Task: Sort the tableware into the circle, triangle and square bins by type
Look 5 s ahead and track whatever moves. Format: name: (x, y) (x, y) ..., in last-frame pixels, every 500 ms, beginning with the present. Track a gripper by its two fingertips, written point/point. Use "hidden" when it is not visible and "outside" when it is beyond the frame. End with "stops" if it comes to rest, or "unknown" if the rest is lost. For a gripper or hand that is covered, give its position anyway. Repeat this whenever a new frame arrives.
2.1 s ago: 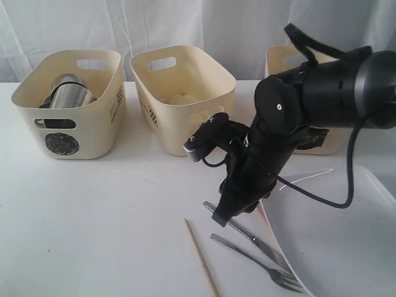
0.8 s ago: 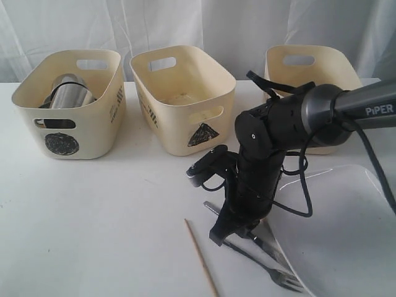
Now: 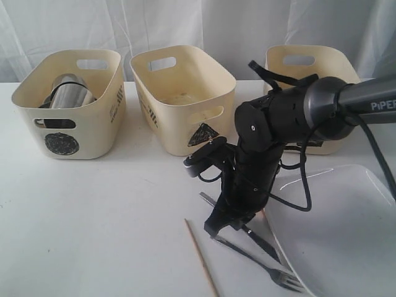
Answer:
metal table knife: (243, 229) (233, 235) (230, 234) (215, 160) (202, 83) (202, 73) hidden hidden hidden hidden hidden
metal fork: (260, 264) (256, 271) stops
robot's right gripper: (233, 226)/(237, 221) (214, 223)/(219, 219) (209, 222)/(214, 218) (179, 140)/(185, 137) (179, 4)/(186, 3) (194, 38)/(207, 37) (184, 52)/(187, 51) (189, 222)/(189, 222) (189, 255)/(200, 248) (185, 262)/(200, 253) (185, 255)/(199, 246)

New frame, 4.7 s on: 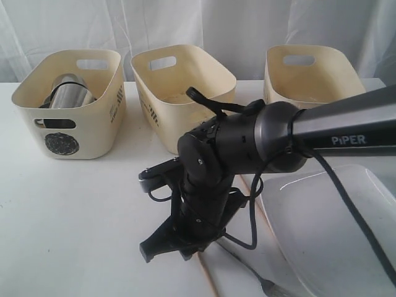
wooden chopstick: (202, 259) (202, 260) (208, 262) (177, 166) (178, 36) (206, 19) (211, 56) hidden hidden hidden hidden
robot's right gripper: (181, 255)/(196, 246) (186, 255)/(199, 246) (194, 255)/(197, 253) (173, 221)/(176, 218) outside outside (211, 14)/(219, 14) (201, 28)/(216, 28) (203, 97)/(220, 95) (208, 172)/(230, 169) (221, 167)/(242, 158)

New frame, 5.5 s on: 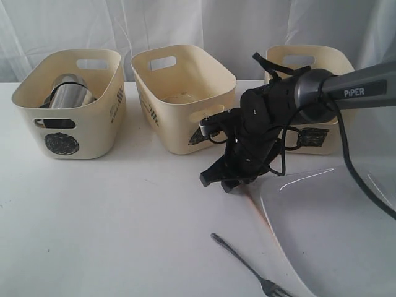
wooden chopstick: (250, 199) (247, 203) (186, 209) (174, 68) (185, 62) (196, 56) (207, 50) (197, 80) (191, 99) stops
metal fork: (256, 271) (256, 271) (243, 277) stops
robot's right gripper: (223, 189)/(243, 180) (231, 193)/(235, 191) (171, 180)/(175, 180) (165, 46)/(169, 46) (196, 22)/(200, 22) outside (201, 15)/(204, 15) (193, 22)/(204, 22) (194, 15)/(206, 16) (202, 63)/(202, 63) (310, 95)/(310, 95)

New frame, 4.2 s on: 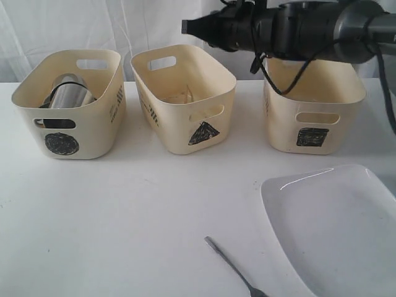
metal fork: (243, 277) (243, 277) (243, 277) (243, 277) (243, 277) (243, 277) (243, 276) (235, 258) (213, 198) (200, 109) (215, 46)
robot's right gripper: (203, 35)/(206, 36) (237, 102)/(237, 102) (263, 125)/(263, 125) (223, 234)/(223, 234) (228, 244)/(228, 243) (220, 266)/(240, 255) (227, 284)/(246, 272) (231, 274)/(235, 272) (190, 184)/(194, 182) (188, 103)/(192, 102) (219, 32)/(223, 32)

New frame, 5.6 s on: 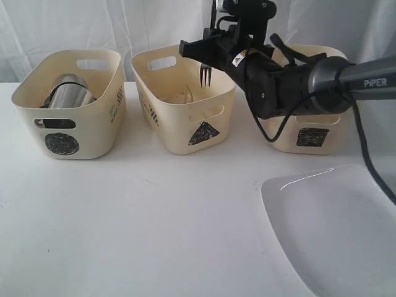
robot's right gripper: (204, 35)/(212, 36) (198, 32)/(216, 33) (308, 87)/(309, 87) outside (335, 262)/(335, 262) (323, 252)/(335, 257) (332, 196)/(362, 210) outside (394, 205)/outside (383, 168)/outside outside

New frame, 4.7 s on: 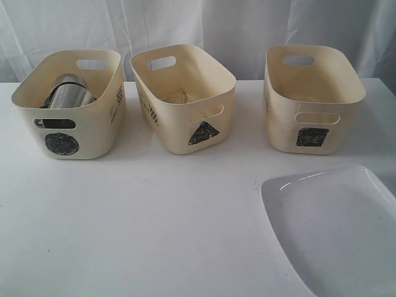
white square plate: (342, 233) (342, 233) (340, 231) (314, 222) (294, 214) (288, 211) (283, 208) (272, 202) (263, 168) (281, 103) (313, 29)
robot's right gripper: outside outside outside (369, 243)/(392, 253) (357, 252)/(363, 257) (352, 242)/(356, 245) (350, 223)/(351, 224) (339, 216)/(340, 217) (329, 187)/(330, 189) (336, 126)/(337, 127) (375, 17)/(376, 19)

